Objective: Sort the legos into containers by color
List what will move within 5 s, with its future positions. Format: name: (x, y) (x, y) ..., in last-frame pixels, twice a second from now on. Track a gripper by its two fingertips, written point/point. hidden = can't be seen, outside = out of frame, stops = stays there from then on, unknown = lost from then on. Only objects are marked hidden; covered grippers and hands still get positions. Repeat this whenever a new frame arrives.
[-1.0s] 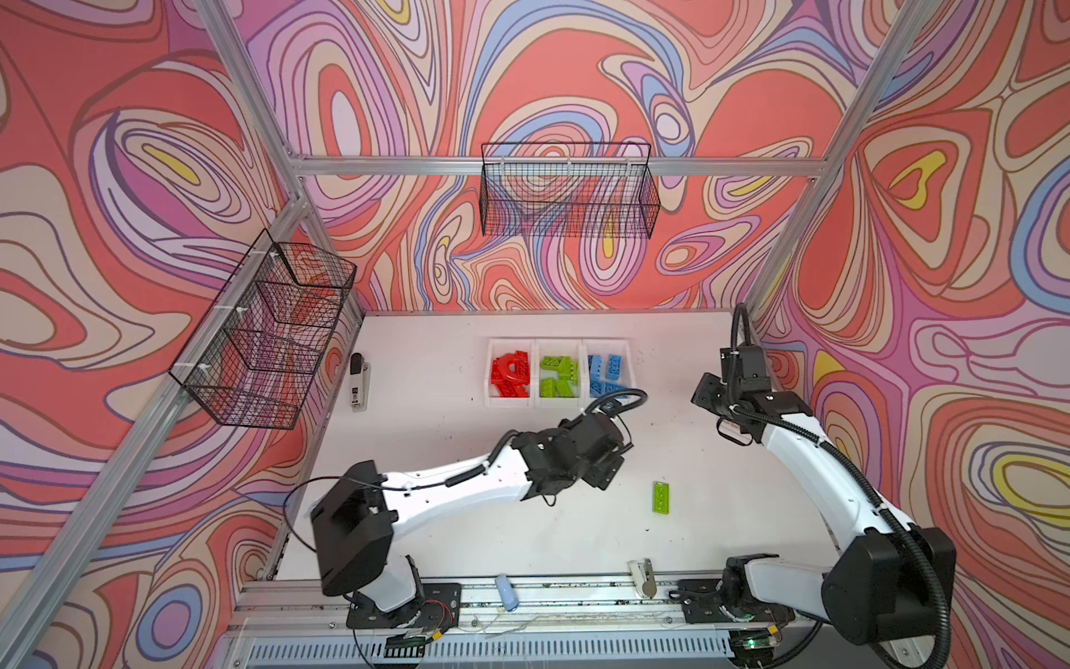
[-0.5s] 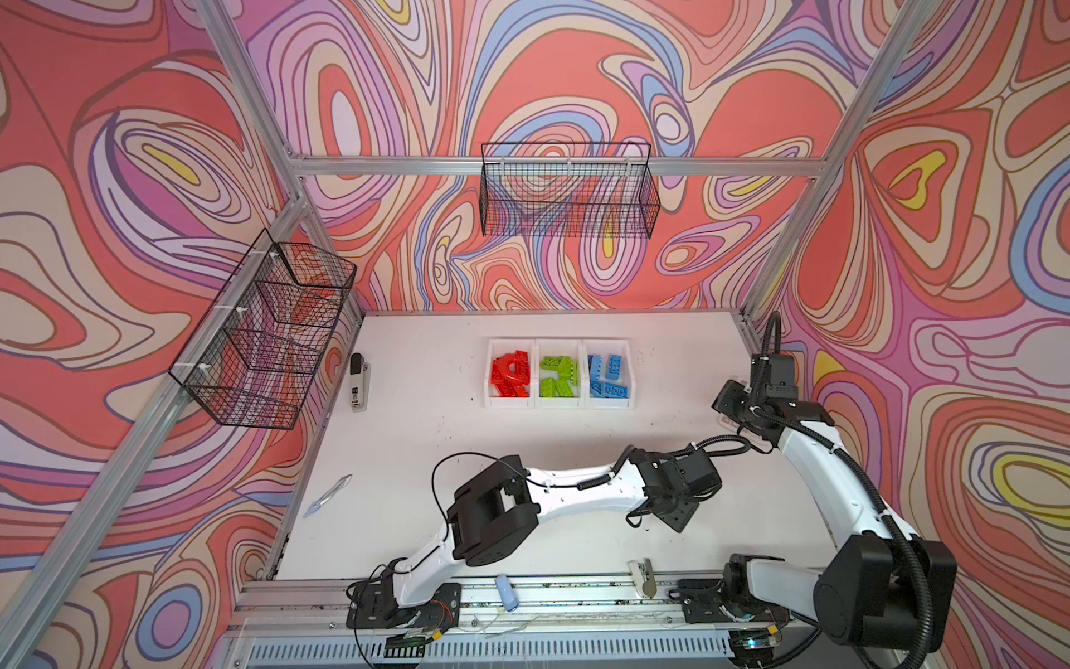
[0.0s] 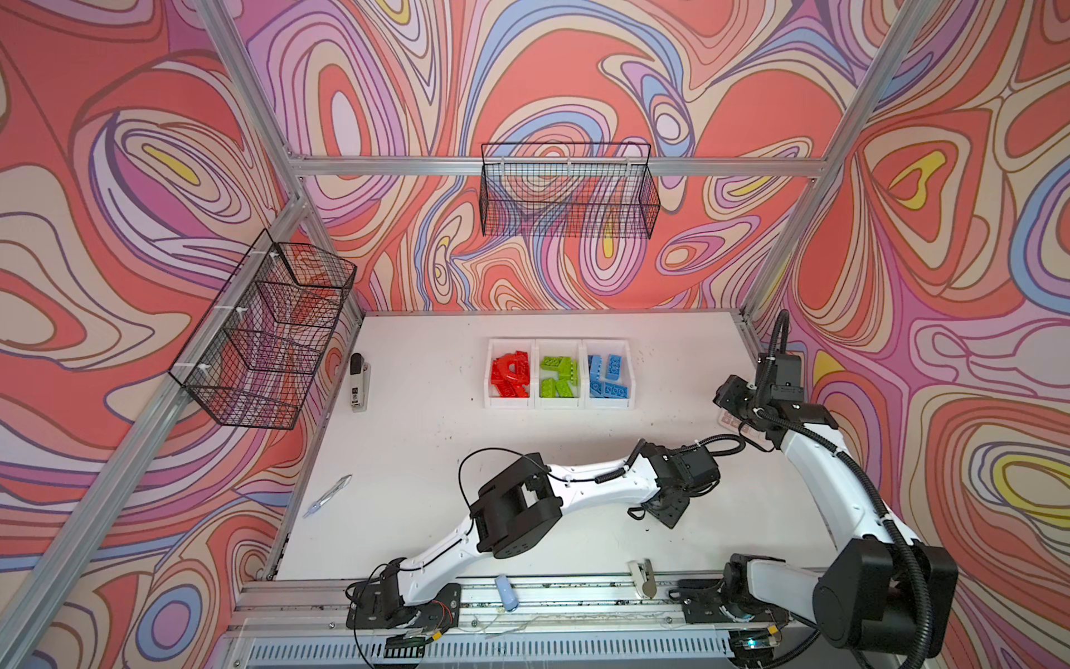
robot's left gripper: (646, 498)/(670, 515) (646, 492)/(662, 503) (622, 474)/(639, 489) (621, 466)/(641, 483) (626, 470)/(642, 480) (606, 456)/(617, 462) (558, 360)/(569, 363) (536, 360)/(568, 368) (434, 378)/(472, 375) (404, 403)/(443, 396) (401, 411)/(440, 406)
robot's right gripper: (719, 390)/(741, 404) (718, 391)/(739, 405) (716, 395)/(737, 408) (715, 397)/(736, 410) (716, 397)/(736, 411) (703, 415)/(722, 427) (674, 438)/(692, 449) (671, 429)/(689, 439) (682, 391)/(703, 401) (698, 401)/(722, 410) (696, 391)/(720, 398)

